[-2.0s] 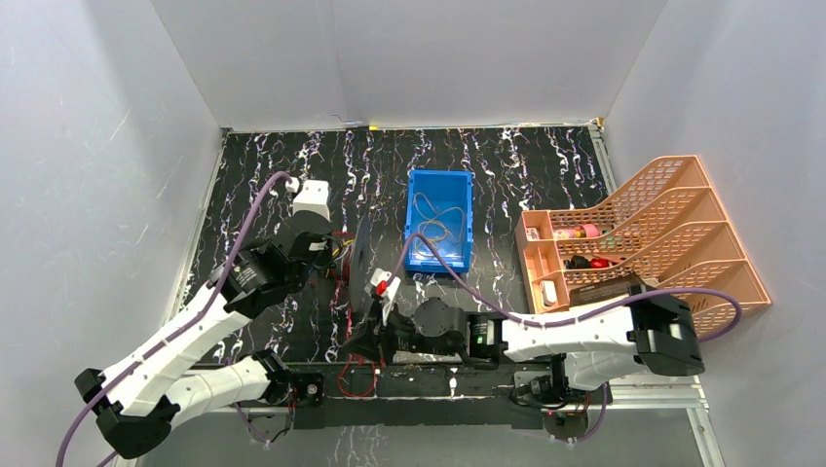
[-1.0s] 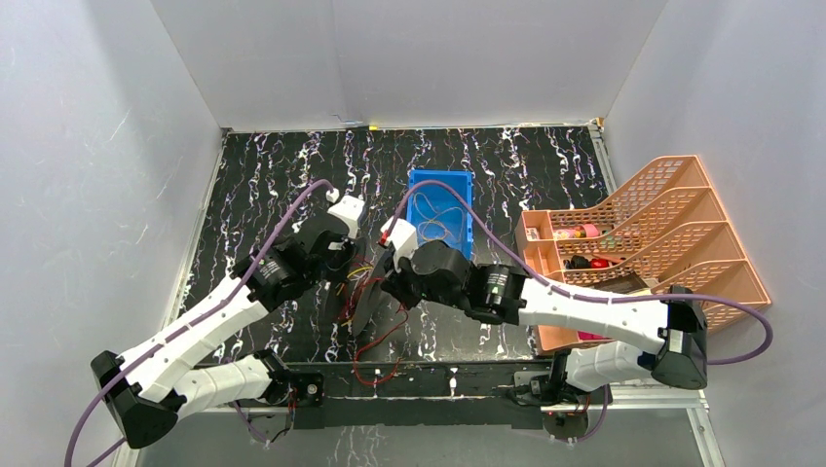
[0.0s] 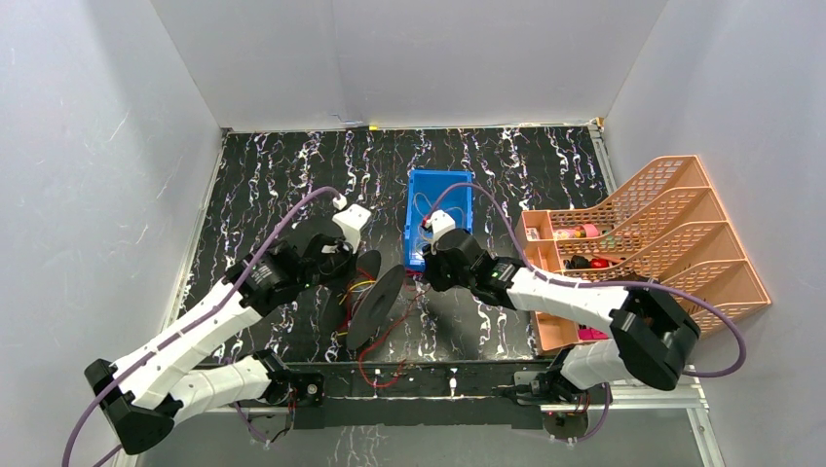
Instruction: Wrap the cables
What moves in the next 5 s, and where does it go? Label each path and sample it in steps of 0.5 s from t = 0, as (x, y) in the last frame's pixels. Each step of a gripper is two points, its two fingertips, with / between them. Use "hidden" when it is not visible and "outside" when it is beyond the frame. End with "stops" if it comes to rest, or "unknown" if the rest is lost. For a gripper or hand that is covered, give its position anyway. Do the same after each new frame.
black cable spool: (364, 301) (360, 280) (354, 264) (352, 262) (352, 260) (352, 258) (351, 257) (350, 255) (344, 238) (345, 242) (346, 268)
thin red cable: (381, 328) (404, 301) (382, 280) (378, 279) (375, 273) (374, 272) (374, 272) (374, 271) (363, 273) (361, 289) (361, 289)
robot's left gripper: (354, 271)/(356, 272) (349, 254)/(350, 254) (338, 240)/(339, 241) (337, 238)/(338, 239) (336, 236)/(337, 236) (335, 234)/(337, 235) (333, 233)/(335, 234) (332, 232)/(333, 232) (319, 215)/(321, 215) (322, 208)/(323, 208) (328, 224)/(329, 225)
robot's right gripper: (425, 274)/(427, 273) (419, 288)/(425, 285) (416, 283)/(426, 279) (406, 288)/(418, 280) (396, 298)/(406, 284) (399, 301)/(405, 292) (399, 305)/(405, 295) (403, 304)/(403, 304) (386, 339)/(386, 339) (380, 361)/(380, 361) (375, 333)/(375, 333)

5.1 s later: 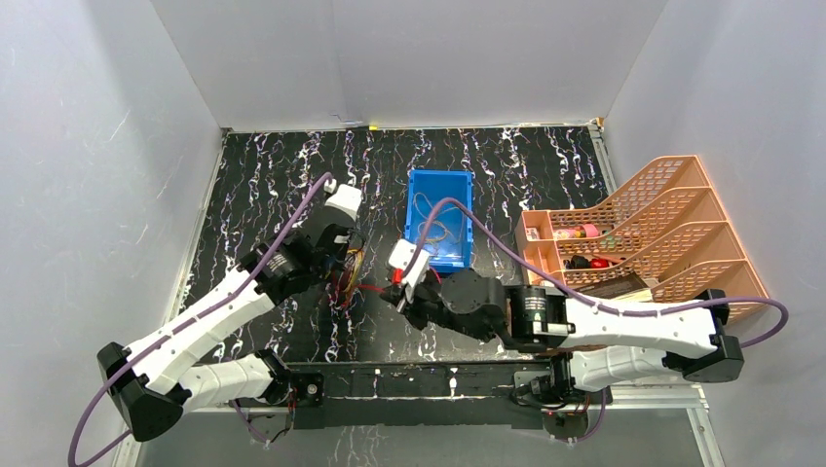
black cable spool: (346, 273) (356, 286) (363, 294) (367, 288) (372, 285) (372, 280) (365, 265) (357, 248) (355, 241) stops
thin red cable: (360, 286) (368, 270) (377, 271) (394, 276) (383, 274) (392, 285) (358, 256) (345, 240) (342, 232) stops
robot's left gripper: (334, 244)/(335, 244) (345, 258)/(347, 259) (355, 267)/(356, 267) (358, 256)/(359, 257) (361, 258)/(362, 259) (357, 250)/(358, 251) (344, 236)/(346, 237) (334, 223)/(335, 223) stops
robot's right gripper: (381, 290)/(381, 290) (413, 229)/(413, 229) (433, 233)/(433, 233) (430, 269)/(430, 269) (425, 293)/(428, 291) (420, 298)/(426, 295) (424, 294)/(433, 289) (420, 282)/(431, 283) (400, 277)/(409, 286) (385, 262)/(391, 275) (379, 264)/(382, 271)

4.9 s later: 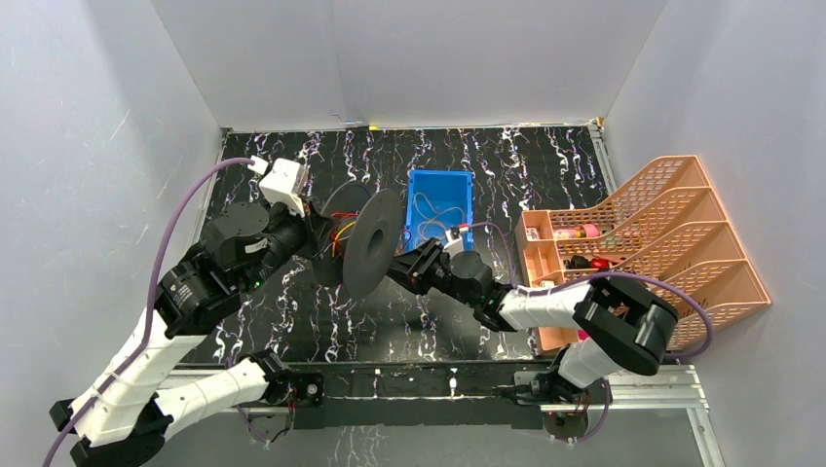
black cable spool: (357, 239) (357, 239) (357, 239) (352, 231) (348, 227) (347, 244) (356, 269) (367, 287) (377, 291) (379, 302) (378, 310)
thin red cable: (345, 231) (345, 231) (345, 231) (346, 236) (354, 253) (354, 277) (357, 279) (363, 281) (370, 281) (374, 287) (375, 292)
robot's left gripper: (333, 217)/(335, 217) (333, 216)/(335, 217) (333, 216)/(335, 216) (328, 209)/(330, 210) (328, 207)/(330, 208) (333, 222)/(335, 222) (348, 239)/(349, 240) (363, 263)/(364, 264) (370, 268)/(371, 269) (370, 280)/(371, 281) (370, 283)/(371, 285)
robot's right gripper: (381, 261)/(384, 268) (378, 264)/(380, 270) (373, 270)/(373, 270) (373, 298)/(373, 298) (373, 334)/(373, 334) (353, 337)/(353, 337) (367, 301)/(367, 301) (404, 260)/(404, 260) (422, 261)/(422, 261) (415, 287)/(415, 287) (412, 303)/(412, 303)

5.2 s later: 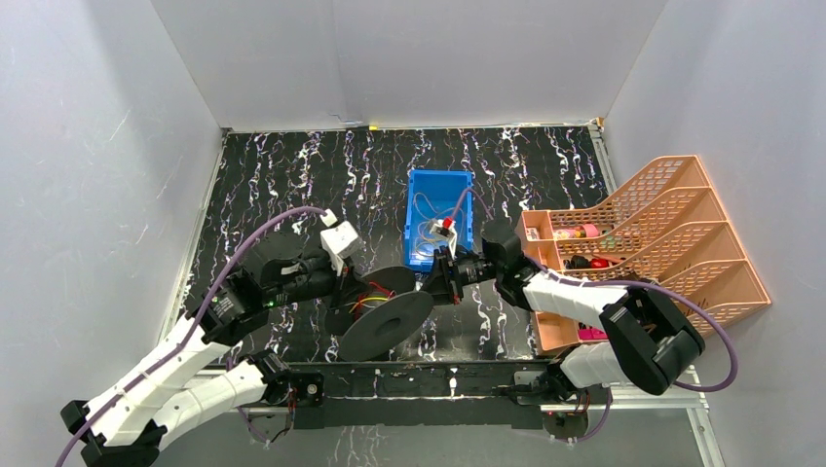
black cable spool: (378, 313) (380, 309) (381, 294) (378, 282) (361, 258) (335, 225) (329, 226) (329, 229) (328, 234) stops
thin red cable: (376, 294) (373, 285) (370, 272) (365, 261) (350, 243) hidden hidden hidden hidden hidden hidden
robot's left gripper: (371, 283)/(371, 284) (377, 269)/(378, 270) (374, 255)/(375, 256) (365, 244)/(366, 245) (346, 223)/(348, 224) (332, 200)/(334, 201) (338, 192)/(339, 193) (347, 198)/(348, 199) (348, 207)/(349, 208) (343, 222)/(355, 231) (341, 228)/(369, 241)
robot's right gripper: (412, 303)/(412, 303) (401, 307)/(401, 307) (400, 307)/(400, 305) (410, 305)/(411, 300) (427, 287)/(434, 282) (460, 271)/(476, 267) (478, 254)/(501, 252) (485, 257)/(510, 255) stops

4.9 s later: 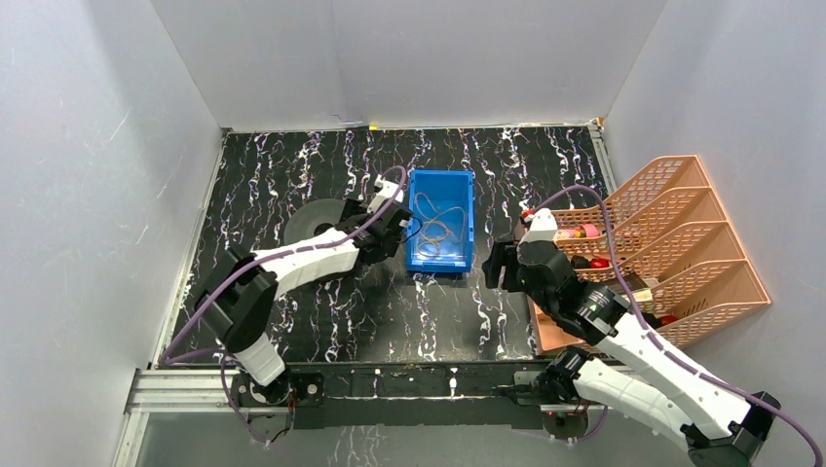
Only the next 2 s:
robot's left gripper: (344, 228)/(378, 238) (348, 228)/(386, 238) (315, 219)/(349, 212) (303, 205)/(337, 197) unknown
robot's right gripper: (484, 264)/(512, 263) (481, 266)/(518, 262) (483, 229)/(520, 231) (496, 203)/(532, 207) unknown

